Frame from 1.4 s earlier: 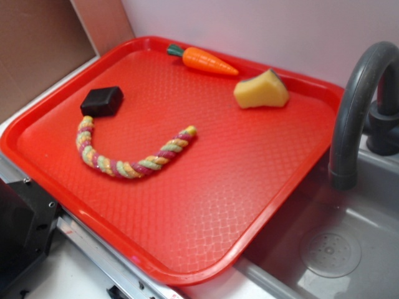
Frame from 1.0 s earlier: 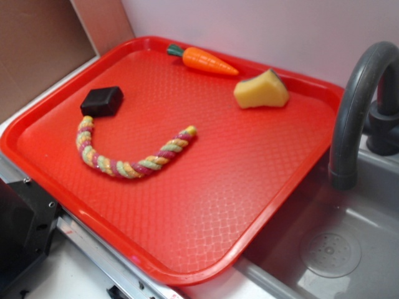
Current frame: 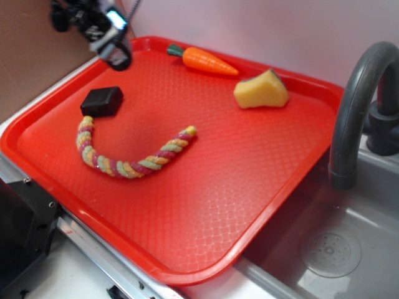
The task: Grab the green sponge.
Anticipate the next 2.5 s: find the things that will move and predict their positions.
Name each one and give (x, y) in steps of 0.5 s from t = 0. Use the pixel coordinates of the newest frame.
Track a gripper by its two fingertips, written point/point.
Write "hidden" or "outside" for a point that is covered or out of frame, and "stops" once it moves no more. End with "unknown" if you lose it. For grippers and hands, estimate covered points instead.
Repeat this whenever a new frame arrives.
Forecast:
black robot gripper: (123, 67)/(125, 36) (181, 83)/(185, 51) (223, 102)/(230, 69) (240, 121)/(250, 86) (249, 118)/(257, 87) (245, 116)/(251, 93)

